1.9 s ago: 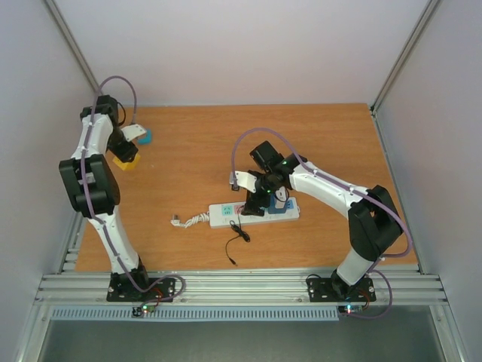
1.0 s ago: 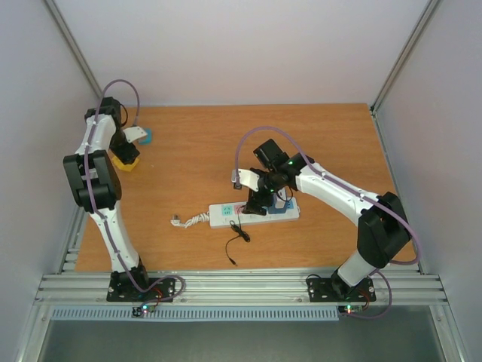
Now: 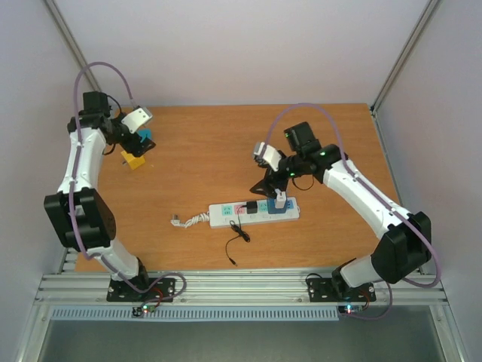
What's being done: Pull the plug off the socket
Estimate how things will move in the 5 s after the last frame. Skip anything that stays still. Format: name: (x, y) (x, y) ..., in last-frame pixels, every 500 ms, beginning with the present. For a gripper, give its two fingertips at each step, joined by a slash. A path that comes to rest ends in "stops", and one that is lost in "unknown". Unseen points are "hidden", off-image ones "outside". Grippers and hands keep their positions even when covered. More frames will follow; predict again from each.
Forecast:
white power strip: (255, 213) (255, 213) (253, 213) (252, 213) (250, 213) (244, 215) (240, 217) stops
black plug with thin cable: (252, 207) (252, 207) (250, 207) (249, 207) (247, 207) (241, 210) (237, 212) (236, 212) (234, 211) (235, 209) (228, 175)
small white charger: (280, 198) (280, 198) (279, 198) (277, 198) (275, 198) (269, 200) (265, 202) stops
dark blue cube adapter: (277, 202) (277, 202) (276, 202) (274, 203) (272, 203) (267, 206) (262, 208) stops
robot's left gripper: (141, 127)/(156, 146) (203, 160)/(208, 182) (221, 182)/(223, 205) (223, 184)/(225, 205) (223, 187)/(225, 206) (223, 187)/(225, 206) (233, 197)/(233, 214) (238, 207)/(238, 216) (236, 207)/(237, 214) (237, 206)/(238, 213) (230, 190)/(231, 198)
robot's right gripper: (254, 191)/(254, 161) (279, 192)/(280, 162) (282, 202)/(278, 173) (278, 210)/(273, 186) (273, 203)/(270, 187) (262, 209)/(259, 193) (260, 210)/(257, 194) stops

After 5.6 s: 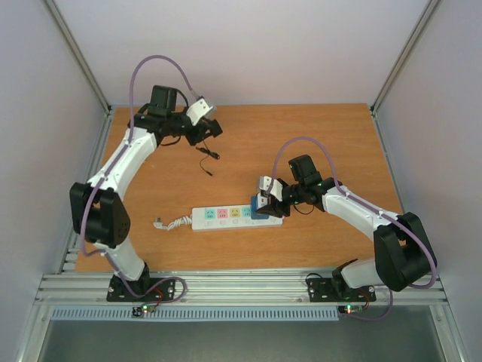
black plug with thin cable: (215, 128) (201, 126) (184, 128) (177, 130) (175, 131) (175, 132) (175, 132) hidden (175, 132) stops
robot's left gripper: (214, 124)/(218, 130) (206, 117)/(210, 119) (182, 125)/(186, 125) (173, 127)/(182, 126) (165, 122)/(177, 123) (158, 106)/(172, 111) (173, 120)/(186, 131) (230, 171)/(233, 190) (243, 188)/(242, 209) (252, 190)/(249, 211) (261, 193)/(259, 214)
robot's right gripper: (258, 210)/(255, 194) (257, 209)/(255, 193) (256, 207)/(253, 192) (256, 207)/(253, 191) (256, 207)/(253, 191) (257, 210)/(253, 190) (258, 211)/(254, 182) (272, 216)/(269, 188) (269, 215)/(266, 188) (263, 213)/(259, 192) (261, 212)/(259, 194)

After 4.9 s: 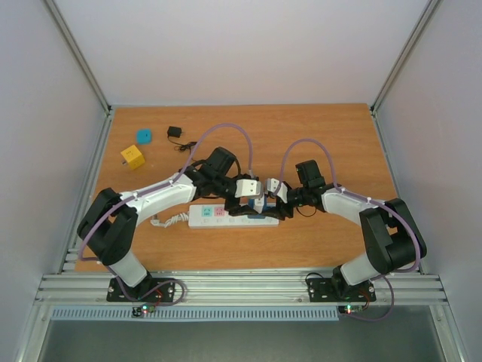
small white charger: (258, 203) (258, 203) (257, 203) (255, 207) (254, 207) (247, 200) (215, 179) (170, 151) (165, 152) (164, 156) (164, 157)
robot's left gripper: (260, 193)/(258, 214) (263, 195)/(262, 210) (263, 195)/(262, 210) (260, 198)/(259, 213) (259, 198)/(259, 213) (259, 195)/(258, 210) (218, 168)/(221, 183) (175, 137)/(178, 151) (166, 142)/(167, 155) (167, 148)/(168, 160) (170, 145)/(174, 164)

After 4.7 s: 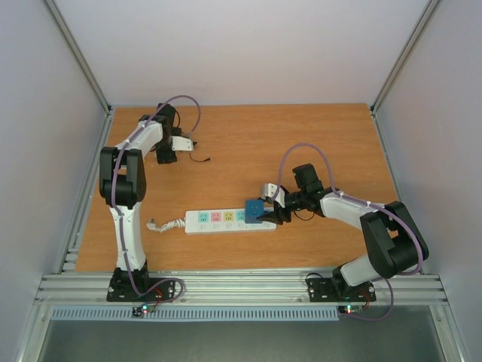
robot's left gripper: (167, 146)/(169, 163) (175, 140)/(181, 161) (201, 158)/(204, 182) (232, 184)/(232, 210) (249, 195)/(248, 221) (252, 204)/(250, 226) (252, 203)/(252, 220) (254, 198)/(256, 214) stops
robot's right gripper: (260, 216)/(257, 198) (258, 216)/(255, 198) (254, 223)/(251, 196) (263, 205)/(266, 181) (270, 196)/(277, 179) (272, 202)/(277, 195) (272, 202)/(273, 201) (269, 200)/(270, 200) (266, 205)/(266, 205) stops

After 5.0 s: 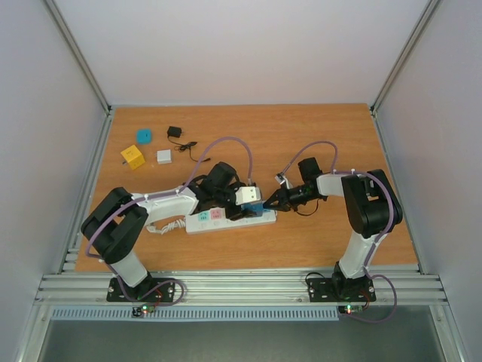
dark blue cube adapter: (253, 205) (253, 203) (254, 200) (226, 181) (185, 178) (155, 175) (149, 174) stops
robot's left gripper: (254, 197)/(256, 214) (253, 195)/(256, 210) (255, 189)/(256, 207) (226, 169)/(229, 187) (174, 168)/(178, 185) (155, 166)/(158, 182) (151, 164)/(151, 179) (149, 169)/(149, 183) (149, 160)/(150, 182) (159, 135)/(168, 158) (169, 115)/(188, 134)
robot's right gripper: (264, 204)/(265, 203) (264, 203)/(265, 203) (264, 203)/(265, 203) (265, 202)/(265, 202) (266, 198)/(267, 198) (267, 196)/(268, 196) (268, 195)/(269, 195) (268, 195)/(269, 194) (268, 196)/(270, 194) (265, 191)/(271, 181) (250, 198)/(252, 177)

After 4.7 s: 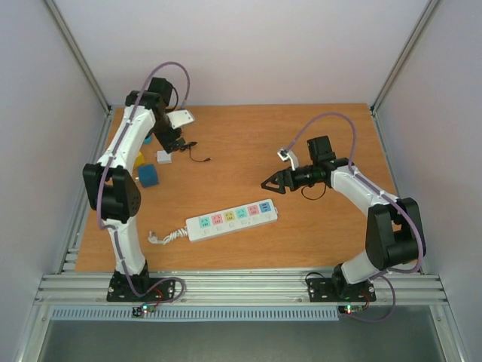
white power strip: (232, 220) (232, 220) (232, 220) (232, 220) (232, 220) (244, 217) (276, 209) (315, 198) (347, 193) (361, 190) (362, 189)
robot's left gripper: (164, 127)/(177, 149) (171, 115)/(192, 133) (168, 121)/(188, 139) (166, 125)/(187, 144) (166, 126)/(187, 145) (166, 126)/(187, 144) (166, 122)/(187, 141) (172, 115)/(193, 131) (174, 112)/(196, 127) (174, 112)/(196, 126) (172, 108)/(194, 121)
robot's right gripper: (263, 188)/(268, 175) (240, 214)/(237, 190) (235, 226)/(225, 201) (232, 224)/(221, 200) (237, 229)/(224, 206) (241, 227)/(231, 206) (276, 216)/(275, 194) (307, 203)/(320, 187) (338, 193)/(358, 187) (352, 187)/(373, 182) (360, 159)/(385, 153)

